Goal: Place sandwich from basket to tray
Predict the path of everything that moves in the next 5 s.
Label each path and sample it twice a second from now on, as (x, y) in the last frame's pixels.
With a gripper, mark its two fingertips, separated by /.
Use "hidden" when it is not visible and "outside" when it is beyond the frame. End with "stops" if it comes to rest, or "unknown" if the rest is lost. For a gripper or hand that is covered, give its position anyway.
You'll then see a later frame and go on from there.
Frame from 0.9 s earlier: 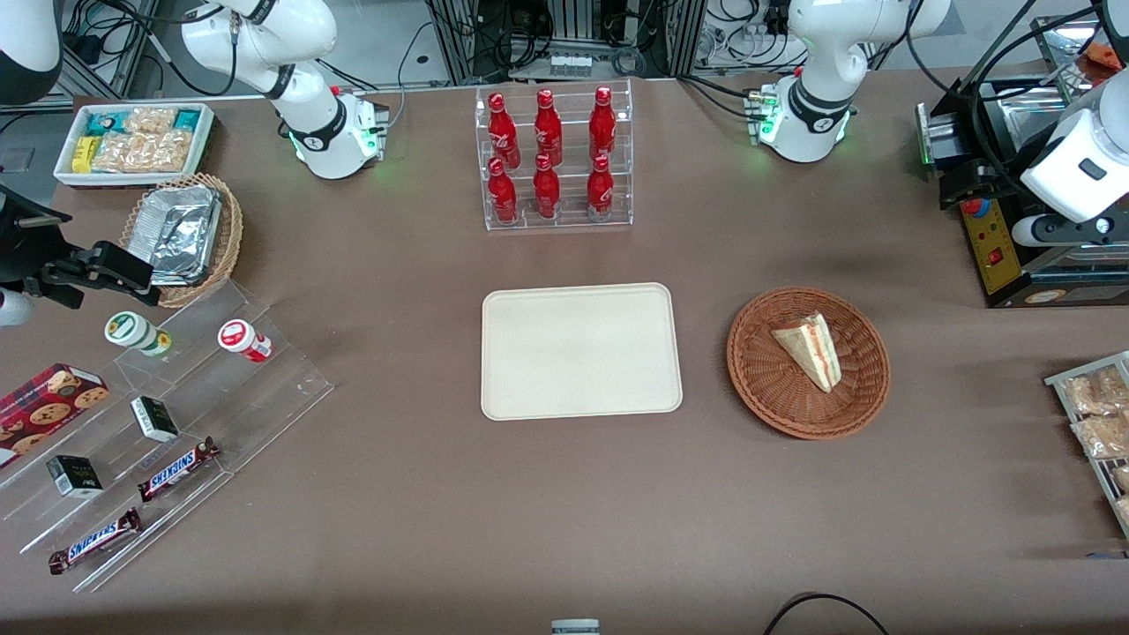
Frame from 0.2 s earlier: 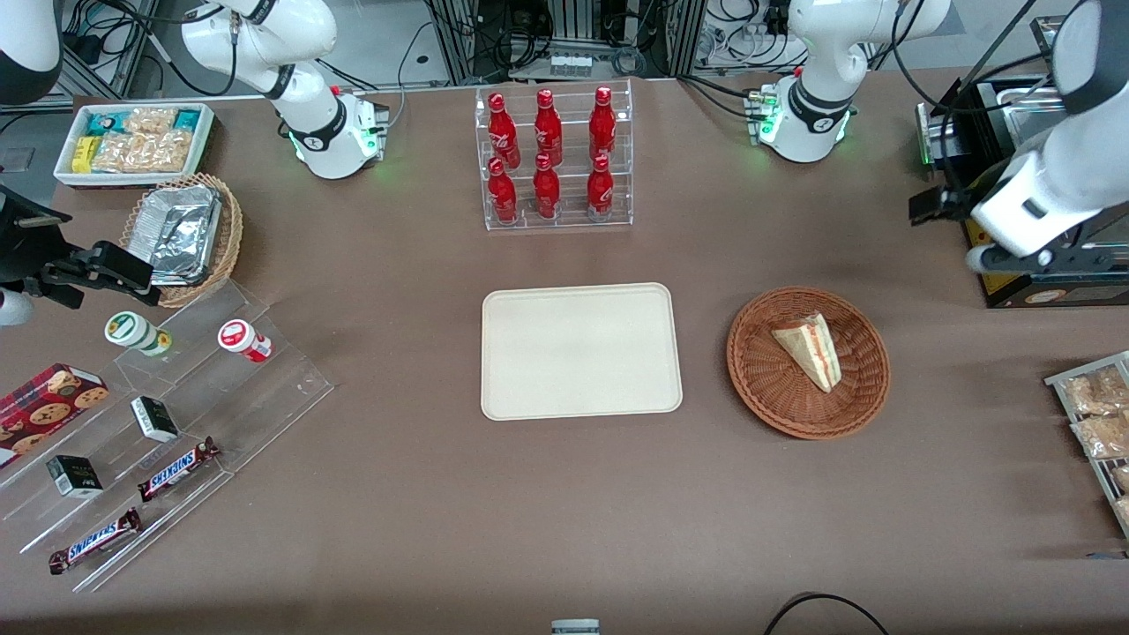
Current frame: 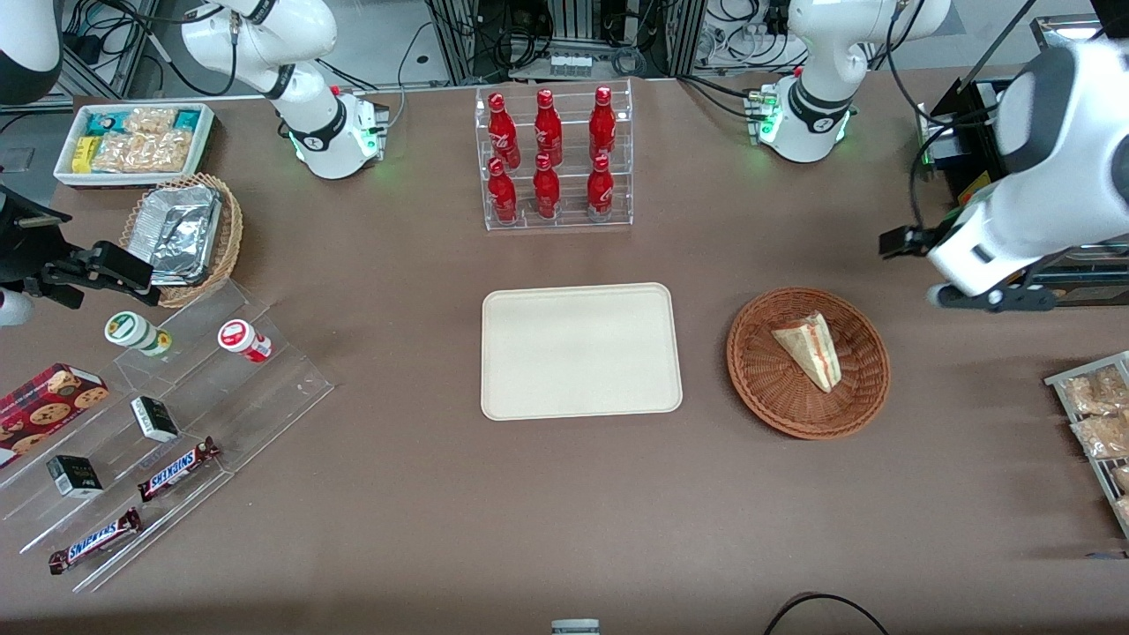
gripper: (887, 254)/(951, 256) (833, 306)/(887, 302) (809, 333)/(852, 310) (795, 343)/(831, 315) (791, 347)/(825, 320) (799, 341)/(812, 330) (799, 318)/(805, 315) (736, 310)/(744, 309) (649, 324)/(657, 322) (590, 329)/(597, 327) (579, 325)/(586, 324)

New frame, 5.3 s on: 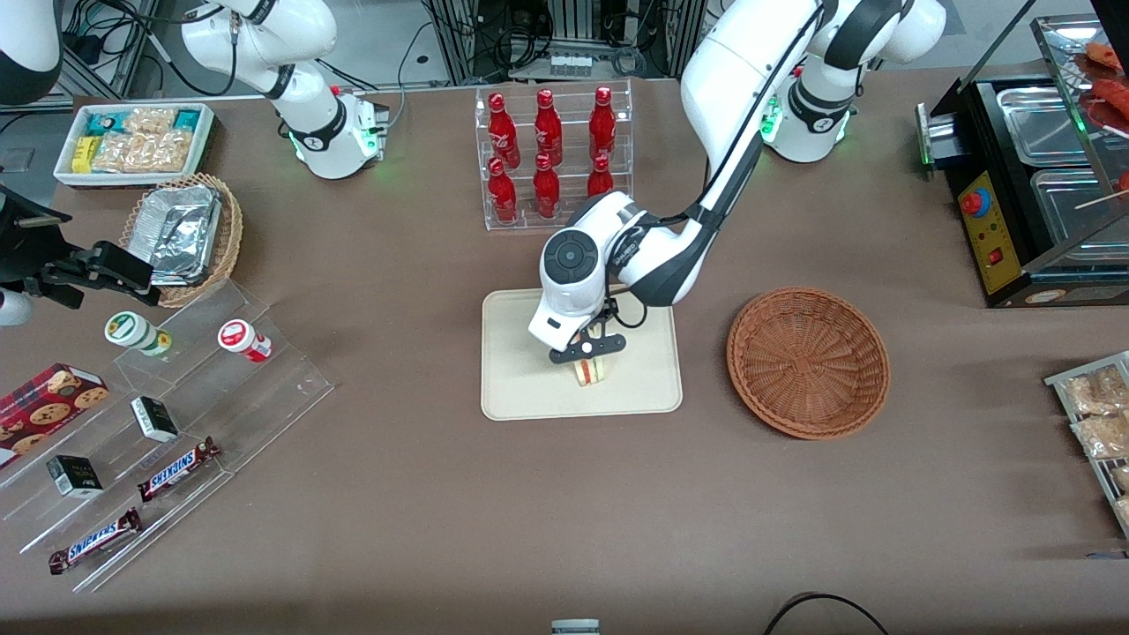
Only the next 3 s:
gripper: (571, 330)/(588, 326) (553, 321)/(602, 309) (614, 303)/(667, 287) (694, 309)/(751, 298) (756, 294)/(817, 288) (837, 244)/(905, 247) (917, 223)/(988, 226)

